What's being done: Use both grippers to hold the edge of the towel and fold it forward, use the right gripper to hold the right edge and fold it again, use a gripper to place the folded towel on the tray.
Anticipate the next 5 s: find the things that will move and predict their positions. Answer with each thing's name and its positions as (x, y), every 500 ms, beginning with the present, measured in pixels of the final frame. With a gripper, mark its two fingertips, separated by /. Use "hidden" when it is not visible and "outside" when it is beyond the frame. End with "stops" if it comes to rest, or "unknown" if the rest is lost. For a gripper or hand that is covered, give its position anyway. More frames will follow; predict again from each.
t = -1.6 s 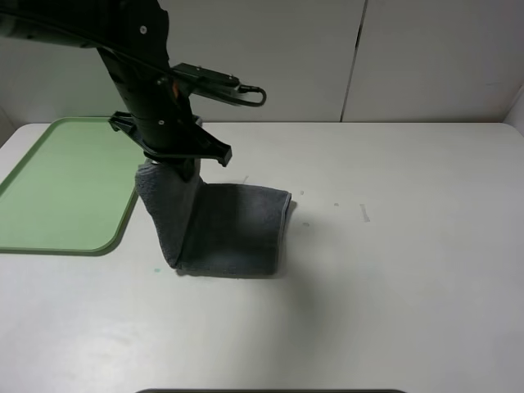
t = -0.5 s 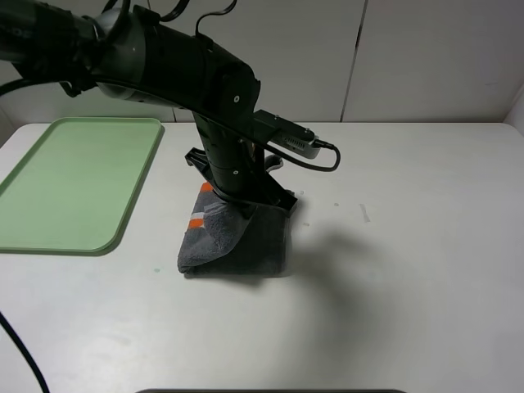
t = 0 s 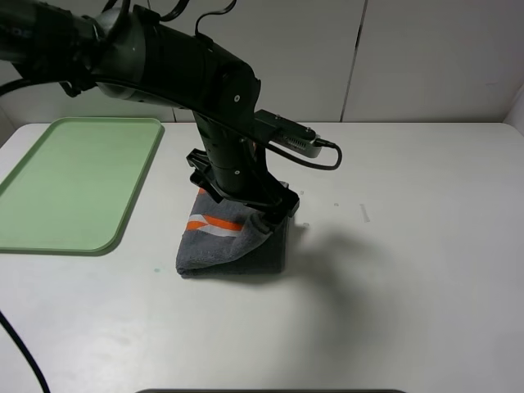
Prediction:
gray towel with orange and white stripes: (235, 228) (235, 228) (235, 228) (235, 228) (235, 228) (235, 228) (235, 228) (236, 228) (236, 229) (235, 229) (210, 222)
black gripper: (218, 203)/(273, 229) (206, 188)/(264, 213) (194, 174)/(255, 196) (184, 163)/(247, 183) (183, 172)/(241, 190) (185, 188)/(239, 206) (186, 198)/(239, 215) (188, 203)/(240, 219) (196, 208)/(235, 220) (208, 212)/(227, 219) (186, 201)/(202, 207)

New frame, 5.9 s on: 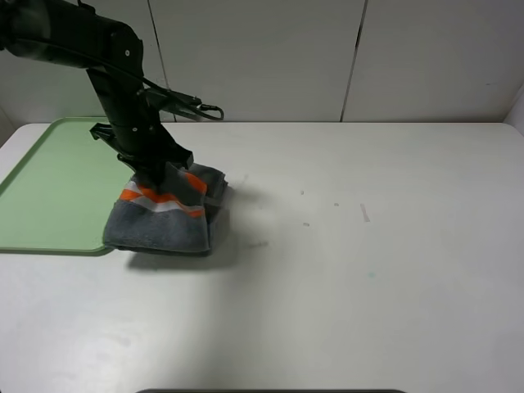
gray towel with orange and white stripes: (167, 210) (111, 197) (77, 191) (63, 192) (59, 193) (64, 199) stops
black gripper: (147, 182)/(157, 185) (92, 171)/(103, 173) (56, 167)/(66, 170) (42, 167)/(53, 170) (35, 168)/(50, 172) (9, 164)/(70, 176) (4, 152)/(67, 163) (2, 126)/(59, 135) (0, 111)/(54, 118) outside outside

